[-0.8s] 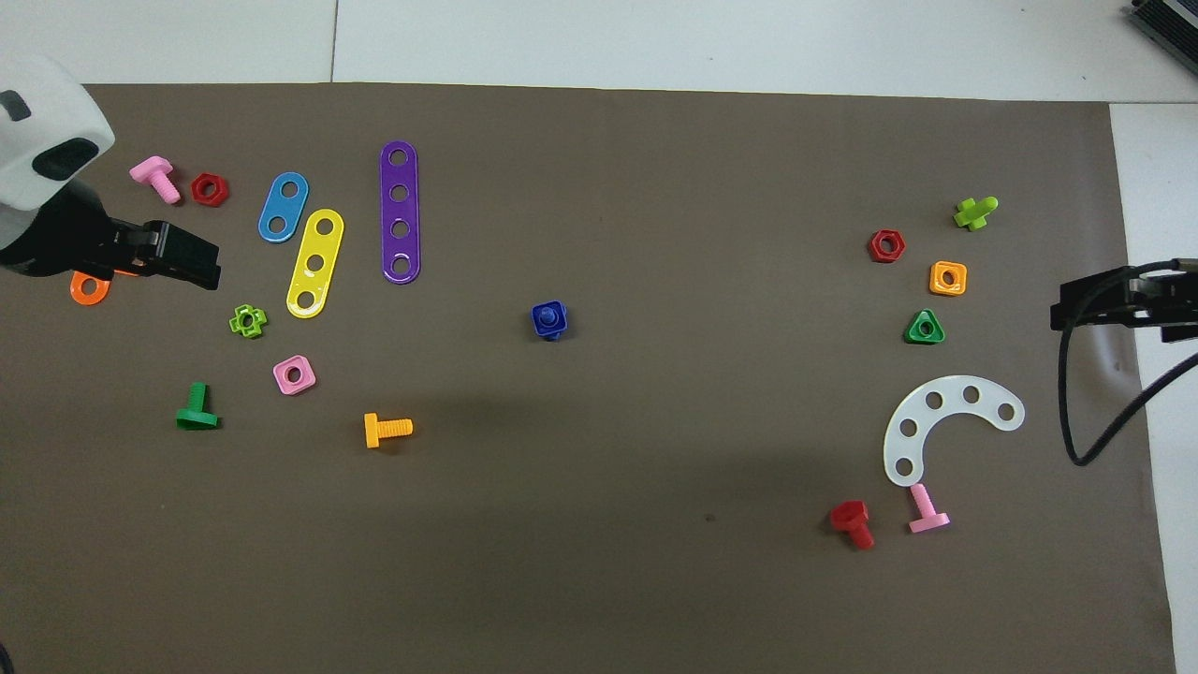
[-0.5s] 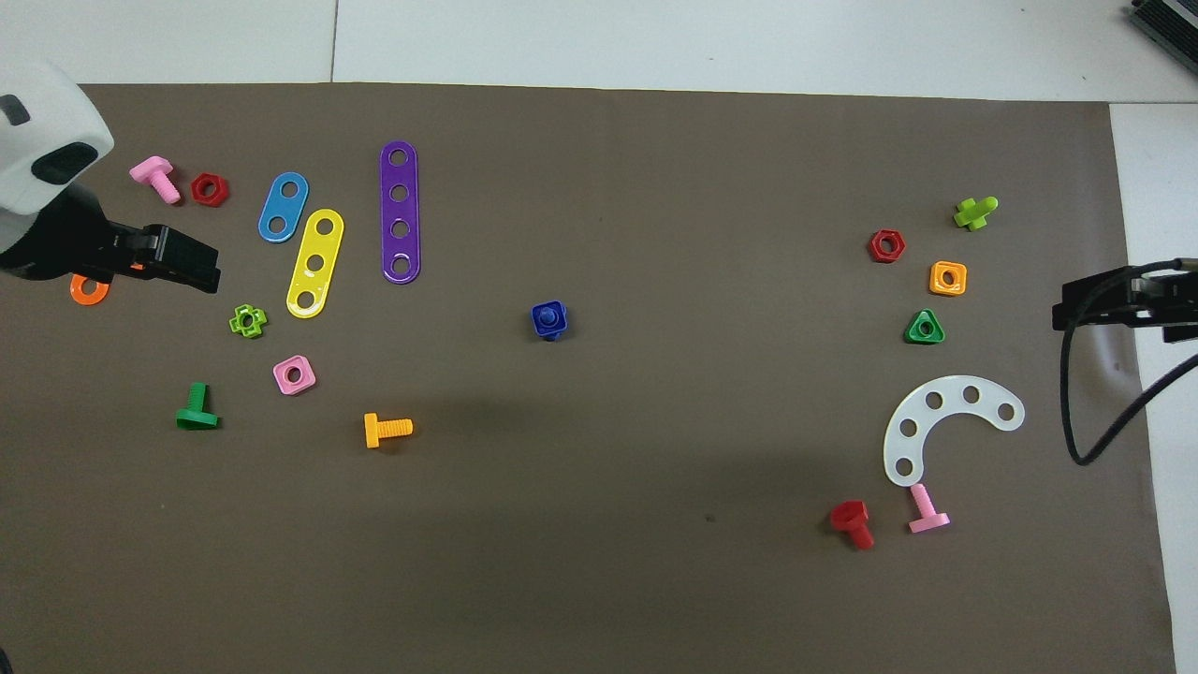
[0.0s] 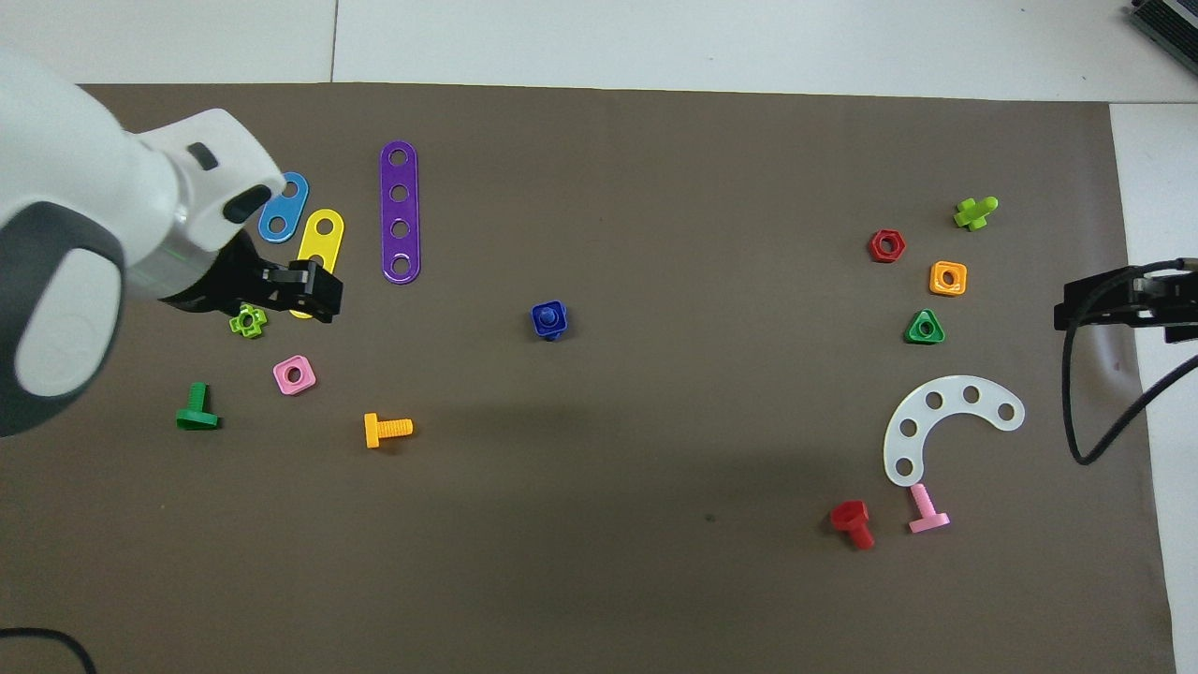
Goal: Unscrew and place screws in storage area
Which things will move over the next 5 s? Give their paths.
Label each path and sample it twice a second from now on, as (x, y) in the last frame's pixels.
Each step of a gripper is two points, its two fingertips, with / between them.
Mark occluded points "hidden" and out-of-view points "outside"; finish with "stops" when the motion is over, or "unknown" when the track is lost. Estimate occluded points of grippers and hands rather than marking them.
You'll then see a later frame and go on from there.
blue square nut: (548, 318) (548, 318) (548, 318) (548, 318) (548, 318) (548, 318) (523, 302) (456, 290) (407, 334) (401, 354) (401, 354)
robot's left gripper: (323, 309)/(237, 304) (513, 303)/(442, 311) (573, 302)/(512, 309) (577, 306)/(522, 311) (572, 311)/(526, 314) (563, 307)/(532, 309) (549, 302)/(516, 305) (464, 273)/(429, 273) (424, 341)/(391, 335) (423, 337)/(364, 324) (363, 270)/(291, 261)
robot's right gripper: (1169, 329)/(1064, 318) (1172, 330)/(1066, 318) (1172, 330)/(1067, 318) (1172, 330)/(1067, 318) (1173, 330)/(1068, 318) (1173, 331)/(1068, 318) (1178, 331)/(1073, 318) (1159, 325)/(1054, 314) (812, 279)/(724, 272) (622, 279)/(548, 271) (587, 284)/(528, 281)

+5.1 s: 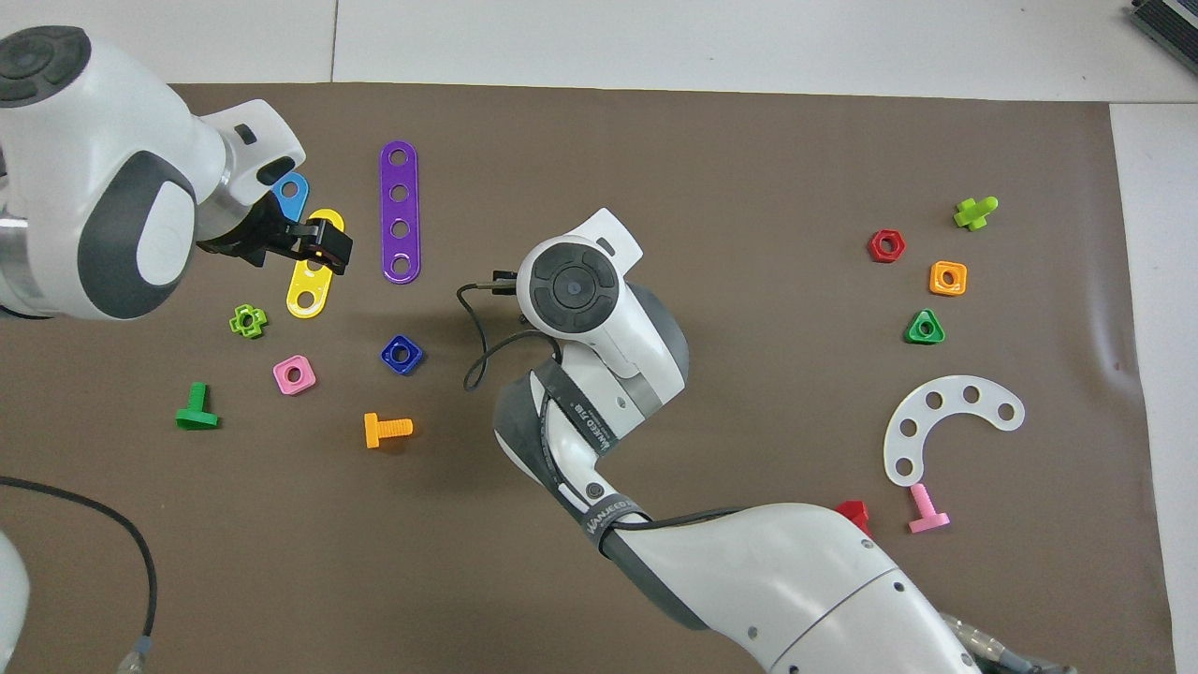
blue triangular-head screw: hidden hidden hidden hidden (839, 263) (871, 307) (868, 316) stops
robot's left gripper: (339, 264)/(263, 257) (264, 235)/(175, 237) (192, 267)/(86, 269) (196, 271)/(92, 273) (192, 267)/(86, 270) (181, 259)/(73, 262) (180, 259)/(72, 262) (179, 260)/(71, 263) stops
robot's right gripper: (582, 285)/(526, 282) (563, 303)/(520, 302) (550, 301)/(537, 301) (645, 235)/(630, 235) (894, 245)/(878, 246) (885, 292)/(871, 293) (888, 302)/(865, 303) (1011, 279)/(932, 277) (1196, 335)/(1089, 326) outside/(1095, 340) (1196, 346)/(1088, 340)

